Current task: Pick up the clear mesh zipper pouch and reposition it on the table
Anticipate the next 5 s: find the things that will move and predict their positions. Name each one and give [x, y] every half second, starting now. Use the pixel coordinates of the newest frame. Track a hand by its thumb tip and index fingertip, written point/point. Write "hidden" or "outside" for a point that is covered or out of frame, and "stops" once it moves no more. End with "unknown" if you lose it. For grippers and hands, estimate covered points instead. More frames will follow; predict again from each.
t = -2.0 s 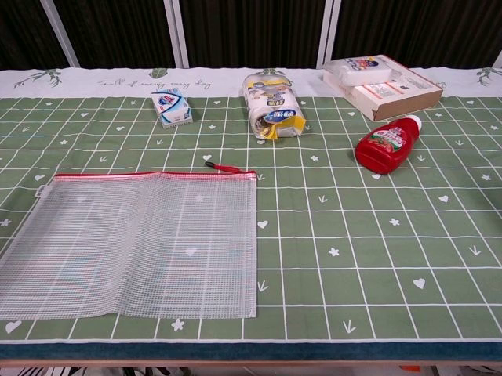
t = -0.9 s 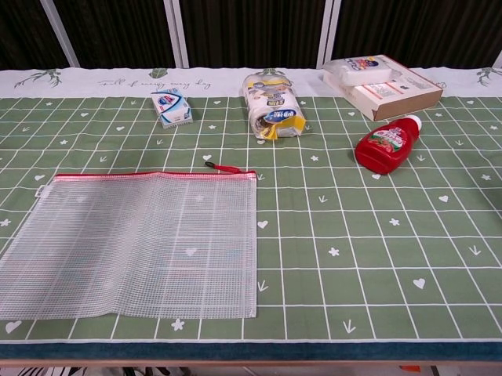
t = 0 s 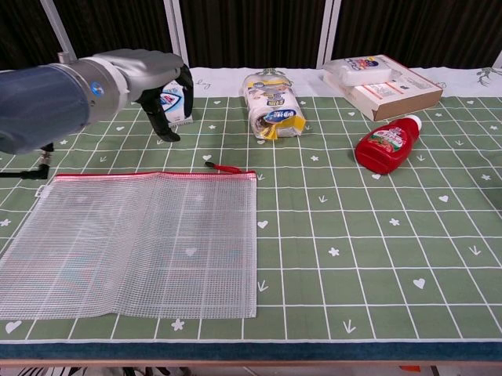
clear mesh zipper pouch: [136, 245] [136, 245] [136, 245] [136, 245] [136, 245] [136, 245] [148, 239] [197, 216] [242, 200] [262, 199] [267, 199]
left robot hand: [177, 139]/[188, 114] [209, 157]/[217, 140] [218, 172]/[227, 159] [218, 174]/[226, 163] [218, 175]/[225, 165] [218, 172]/[225, 164] [239, 141]/[248, 133] [279, 96]/[291, 88] [314, 65]/[326, 55] [340, 57]/[353, 48] [347, 54]/[362, 43]
right robot hand: outside outside outside outside outside outside outside outside outside [446, 101]/[436, 69] [375, 109]/[377, 92]

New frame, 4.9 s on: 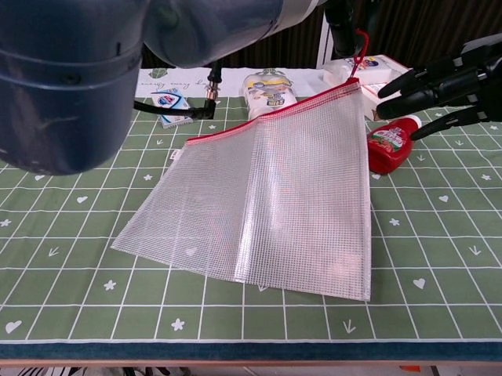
clear mesh zipper pouch: [267, 199] [270, 199] [271, 198] [270, 199] [270, 199] [271, 197] [281, 186] [293, 172] [315, 157] [341, 149] [333, 121]
left robot hand: [346, 54]/[361, 44] [350, 52]/[365, 42] [353, 50]/[368, 39] [352, 49]/[368, 38] [351, 49]/[367, 38] [350, 52]/[366, 41] [323, 49]/[339, 38] [296, 52]/[314, 39] [280, 55]/[299, 42] [271, 51]/[289, 38] [238, 38]/[253, 25]
right robot hand: [380, 111]/[380, 94] [358, 100]/[367, 85] [345, 94]/[356, 81] [345, 91]/[354, 81] [349, 89]/[356, 81] [350, 85]/[357, 78] [352, 66]/[360, 61] [353, 43]/[361, 40] [353, 17]/[362, 17] [359, 0]/[370, 0] [388, 0]/[400, 0]

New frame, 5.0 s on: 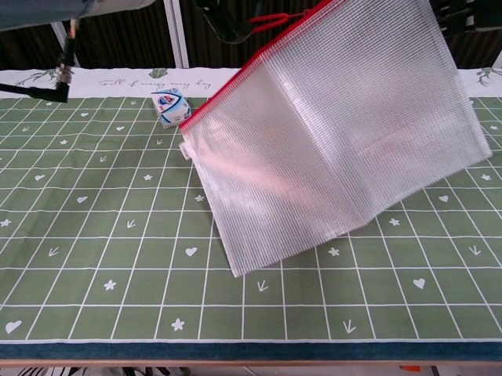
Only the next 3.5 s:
clear mesh zipper pouch: [333, 121] [301, 97] [299, 85] [303, 84] [332, 100] [347, 117] [332, 135] [324, 148]
left robot hand: [238, 38]/[253, 25] [174, 26]/[187, 13] [120, 29]/[134, 16] [88, 31]/[103, 19] [79, 48]/[62, 19] [77, 60]/[35, 20] outside outside
right robot hand: [388, 0]/[400, 0] [411, 0]/[422, 0] [431, 0]/[442, 0] [445, 0]/[455, 0] [470, 0]/[456, 13] [486, 0]/[455, 22] outside outside

